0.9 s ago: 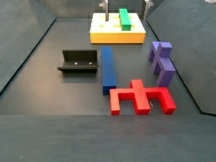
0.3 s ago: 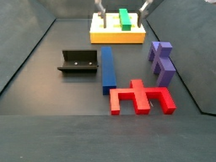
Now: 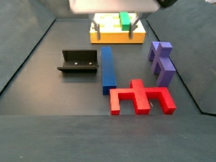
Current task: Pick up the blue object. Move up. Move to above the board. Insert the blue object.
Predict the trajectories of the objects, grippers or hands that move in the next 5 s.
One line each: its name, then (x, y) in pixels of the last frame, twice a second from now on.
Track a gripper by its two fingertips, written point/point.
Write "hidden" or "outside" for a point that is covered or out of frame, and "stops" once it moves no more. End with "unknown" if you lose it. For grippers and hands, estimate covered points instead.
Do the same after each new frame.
long blue block: (108, 70) (108, 70) (108, 70) (112, 69) (114, 68) (113, 67) (112, 66) (112, 64) (113, 43) (121, 1) hidden
robot gripper: (99, 40)/(131, 39) (98, 57)/(126, 55) (96, 66)/(124, 63) (103, 67)/(122, 65) (107, 67)/(120, 65) (106, 66)/(120, 64) (105, 65)/(119, 63) (104, 62)/(119, 61) (102, 47)/(118, 46) outside outside

